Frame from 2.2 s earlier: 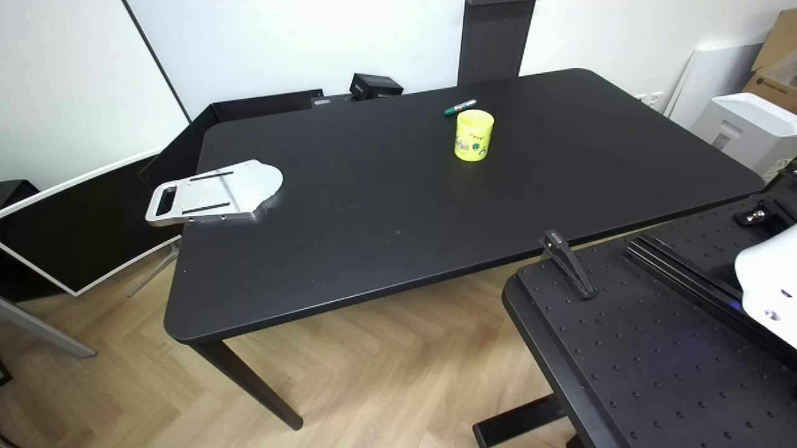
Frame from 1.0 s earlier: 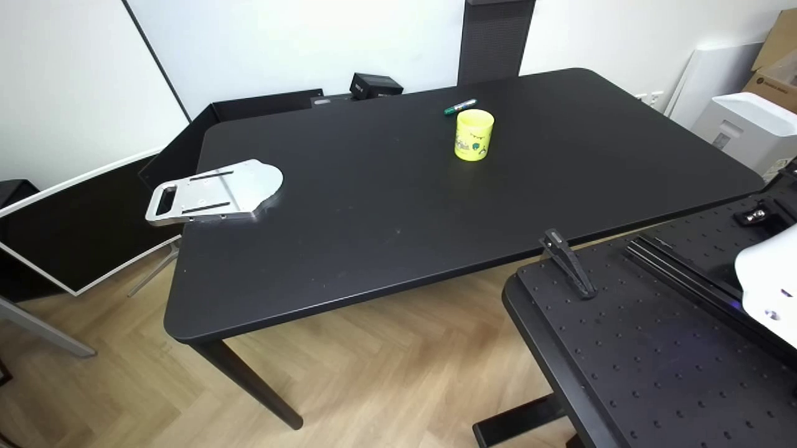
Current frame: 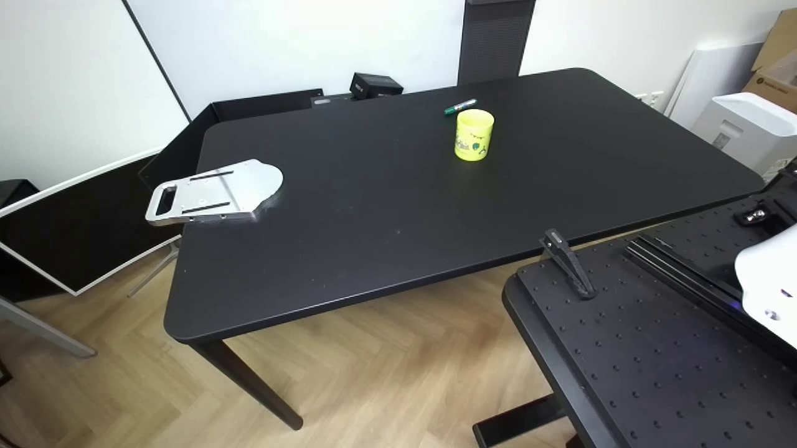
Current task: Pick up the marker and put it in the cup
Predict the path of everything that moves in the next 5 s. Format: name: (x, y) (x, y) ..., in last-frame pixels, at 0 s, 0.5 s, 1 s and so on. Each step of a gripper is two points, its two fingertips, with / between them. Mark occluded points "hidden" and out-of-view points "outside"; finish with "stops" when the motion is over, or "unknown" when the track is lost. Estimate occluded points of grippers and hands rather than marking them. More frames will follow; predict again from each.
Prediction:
gripper: outside outside outside (479, 27)/(454, 16) (475, 35)/(450, 24) (475, 35)/(450, 23) (476, 43)/(451, 31) (478, 68)/(455, 57) (474, 87)/(454, 75) (474, 100)/(454, 88) (478, 107)/(459, 94)

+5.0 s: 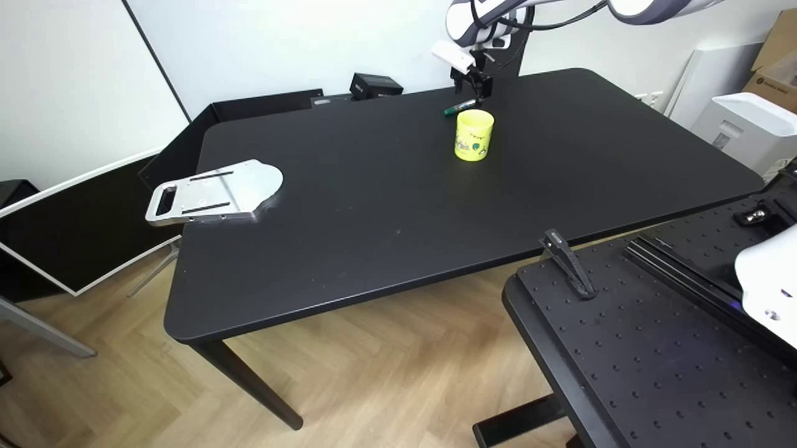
green-capped marker: (460, 107) (463, 105) (466, 103) (465, 89) (467, 64) (470, 47) (463, 44) (456, 40) (453, 39) (455, 40) (455, 45)
gripper: (478, 107)/(459, 94) (475, 106)/(466, 100) (478, 103)/(474, 100) (479, 88)/(475, 85) (481, 54)/(475, 53) (483, 31)/(477, 32) (470, 24)/(463, 26) (459, 23)/(452, 25) (460, 22)/(452, 24) (460, 24)/(453, 26) (460, 29)/(453, 32)

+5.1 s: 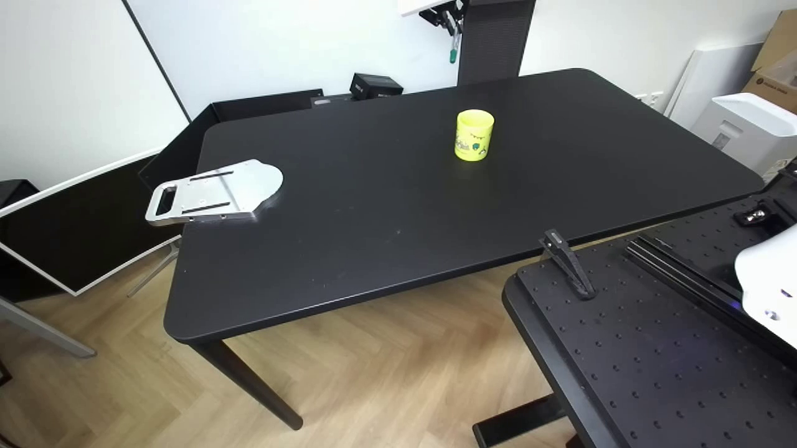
green-capped marker: (455, 46) (456, 46) (467, 39) (487, 37) (507, 35) (518, 38) (518, 41) (518, 43) stops
gripper: (460, 30)/(453, 32) (460, 31)/(453, 33) (471, 26)/(464, 28) (490, 22)/(483, 25) (509, 23)/(501, 27) (520, 25)/(512, 28) (522, 26)/(513, 30) (517, 29)/(509, 33) stops

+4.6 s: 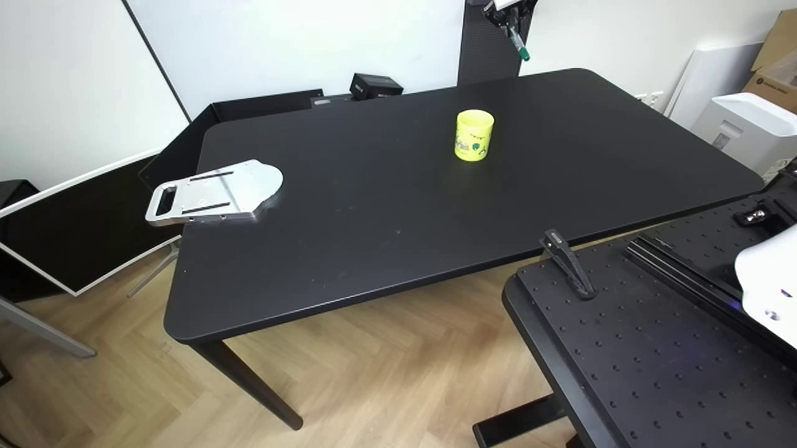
green-capped marker: (518, 44) (512, 47) (499, 57) (485, 68) (471, 78) (459, 88) (459, 90) (460, 90) (461, 91) (455, 97) (454, 104)
gripper: (516, 30)/(508, 33) (511, 34)/(503, 37) (498, 41)/(491, 44) (473, 58)/(466, 62) (464, 65)/(457, 69) (453, 73)/(446, 76) (453, 75)/(446, 77) (454, 74)/(447, 76) (454, 74)/(447, 76) (449, 79)/(442, 81) (445, 88)/(438, 90)

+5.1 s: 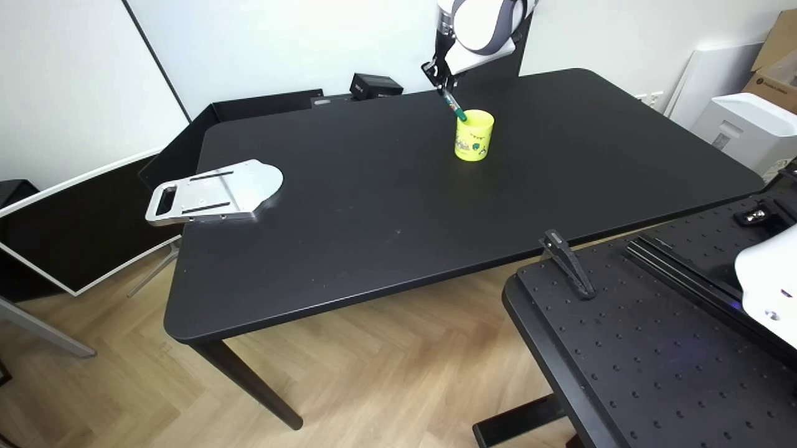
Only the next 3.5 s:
green-capped marker: (455, 106) (456, 108) (458, 110) (460, 112) (460, 112) (460, 112) (462, 113) (467, 119)

